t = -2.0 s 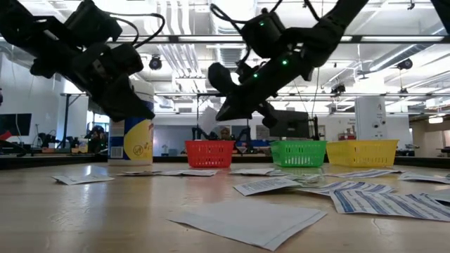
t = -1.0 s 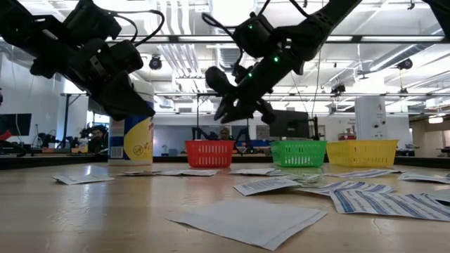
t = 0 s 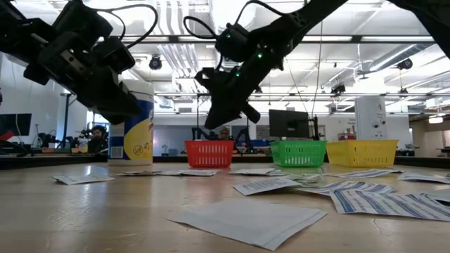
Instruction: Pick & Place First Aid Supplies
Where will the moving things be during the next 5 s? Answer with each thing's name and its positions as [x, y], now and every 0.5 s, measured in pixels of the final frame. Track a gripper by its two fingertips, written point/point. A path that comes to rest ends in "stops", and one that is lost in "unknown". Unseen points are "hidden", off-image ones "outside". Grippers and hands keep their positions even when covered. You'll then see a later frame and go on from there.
robot's left gripper: [140, 110]/[140, 110] [141, 109]/[141, 109] [140, 110]/[140, 110] [117, 121]/[117, 121] [114, 142]/[114, 142] [116, 166]/[116, 166] [125, 158]/[125, 158] [131, 163]/[131, 163] [124, 172]/[124, 172] stops
robot's right gripper: [206, 125]/[208, 126] [213, 147]/[213, 147] [215, 137]/[215, 137] [209, 104]/[209, 104] [198, 109]/[198, 109] [182, 106]/[182, 106] [171, 132]/[171, 132] [161, 143]/[161, 143] [162, 144]/[162, 144] [162, 145]/[168, 150] [160, 157]/[168, 163]

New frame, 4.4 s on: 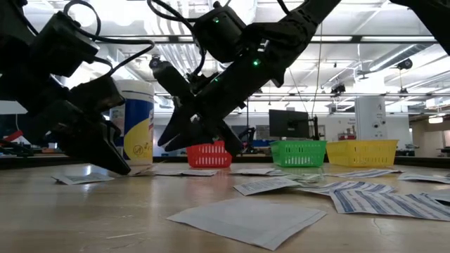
small square wipe packet: [146, 168] [145, 167] [144, 167] [143, 166] [156, 151] [169, 136] [207, 123] [256, 118] [277, 125] [291, 135] hidden
white paper packet: [252, 171] [250, 171] [248, 170] [245, 169] [244, 170] stops
blue-striped white packet: [266, 173] [263, 173] [261, 172] [259, 172] stops
robot's left gripper: [124, 173]/[124, 173] [125, 171]/[125, 171] [124, 172]/[124, 172] [126, 169]/[126, 169] [133, 158]/[133, 158] [139, 123]/[139, 123] [137, 110]/[137, 110] stops
robot's right gripper: [160, 143]/[166, 147] [161, 150]/[168, 156] [150, 157]/[156, 163] [150, 159]/[153, 161] [153, 153]/[153, 154] [172, 131]/[173, 131] [214, 115]/[214, 115] [265, 115]/[265, 115] [285, 115]/[285, 115] [295, 130]/[295, 130] [292, 136]/[296, 137]

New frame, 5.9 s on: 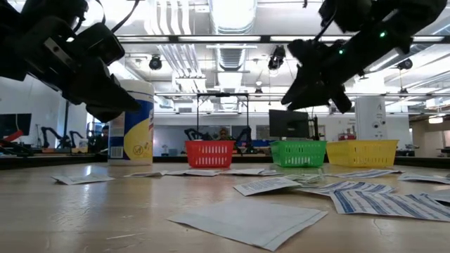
white paper packet: [243, 171] [243, 171] [243, 171] [243, 171] [243, 171] [243, 171] [243, 171] [243, 170] [243, 169] [243, 169] [240, 163]
blue-striped white packet: [257, 173] [257, 173] [257, 173] [257, 173] [257, 173] [257, 173] [257, 173] [256, 173] [254, 173] [250, 172] [248, 169]
robot's left gripper: [138, 104]/[138, 104] [134, 108]/[134, 108] [167, 126]/[167, 126] [186, 145]/[186, 145] [221, 148]/[221, 148] [222, 160]/[222, 160] [217, 171]/[217, 171] [215, 178]/[215, 178] [215, 179]/[215, 179] [215, 179]/[215, 179] [216, 174]/[216, 174]
robot's right gripper: [282, 104]/[287, 108] [280, 75]/[283, 80] [275, 100]/[278, 105] [255, 109]/[259, 114] [255, 124]/[259, 128] [249, 139]/[254, 142] [250, 151]/[255, 154] [250, 160]/[260, 166] [248, 167]/[256, 172] [248, 168]/[251, 170] [245, 156]/[245, 156]

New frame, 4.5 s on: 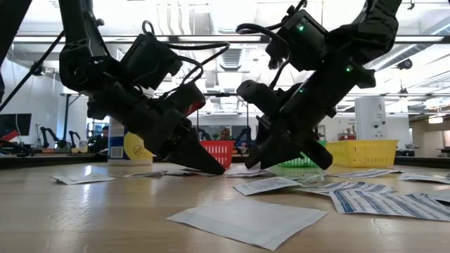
white paper packet: [243, 169] [240, 163] [238, 161] [238, 161] [238, 156] [237, 159] [237, 159] [239, 162] [238, 159] [236, 140] [234, 121]
blue-striped white packet: [250, 172] [248, 169] [246, 167] [244, 165] [243, 160] [244, 161] [243, 166] [247, 172] stops
robot's left gripper: [215, 179]/[215, 179] [216, 174]/[216, 174] [216, 170]/[216, 170] [215, 171]/[215, 171] [215, 172]/[215, 172] [215, 172]/[215, 172] [214, 174]/[214, 174] [214, 174]/[214, 174] [215, 171]/[215, 171] [222, 140]/[222, 140] [191, 107]/[191, 107]
robot's right gripper: [248, 168]/[251, 170] [245, 156]/[245, 156] [245, 155]/[245, 155] [243, 154]/[247, 157] [235, 146]/[242, 153] [233, 146]/[242, 156] [238, 144]/[246, 152] [245, 153]/[252, 159] [247, 156]/[248, 156] [246, 150]/[246, 150] [242, 115]/[242, 115]

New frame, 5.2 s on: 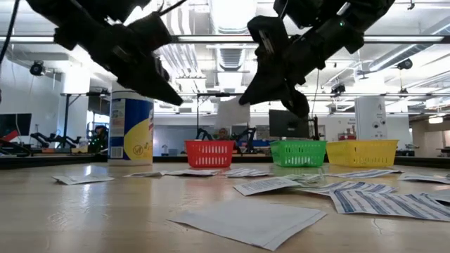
white paper packet: [233, 113] [226, 112] [220, 112] [213, 111] [211, 128] [210, 144] [210, 153] stops
robot's left gripper: [178, 101]/[178, 101] [154, 111]/[154, 111] [153, 108]/[153, 108] [145, 106]/[145, 106] [140, 112]/[140, 112] [114, 116]/[114, 116] [100, 114]/[100, 114] [99, 116]/[99, 116] [97, 122]/[97, 122] [104, 148]/[104, 148] [127, 165]/[127, 165]
robot's right gripper: [241, 104]/[241, 104] [233, 97]/[233, 97] [230, 88]/[230, 88] [220, 105]/[220, 105] [219, 126]/[219, 126] [208, 138]/[208, 138] [210, 127]/[214, 129] [207, 108]/[213, 112] [200, 95]/[205, 99] [197, 91]/[202, 96] [176, 115]/[186, 121]

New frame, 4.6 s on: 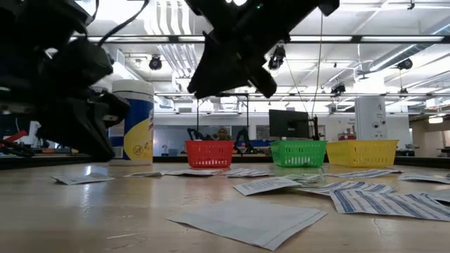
small printed sachet: [144, 174] [144, 174] [145, 174] [147, 175] [148, 176] [148, 177] [148, 177] [149, 176] [151, 174] [153, 171] [155, 172]
robot's left gripper: [111, 153]/[111, 153] [133, 164]/[133, 164] [133, 174]/[133, 174] [129, 180]/[129, 180] [126, 182]/[126, 182] [132, 177]/[132, 177] [133, 177]/[133, 177] [135, 177]/[135, 177] [136, 177]/[136, 177] [136, 176]/[136, 176] [152, 160]/[152, 160]
robot's right gripper: [191, 91]/[197, 96] [176, 116]/[187, 123] [177, 116]/[187, 122] [179, 123]/[189, 130] [177, 113]/[188, 121] [185, 136]/[194, 142] [163, 158]/[173, 164] [167, 168]/[178, 174] [164, 170]/[174, 177] [157, 164]/[166, 171] [162, 167]/[164, 168]

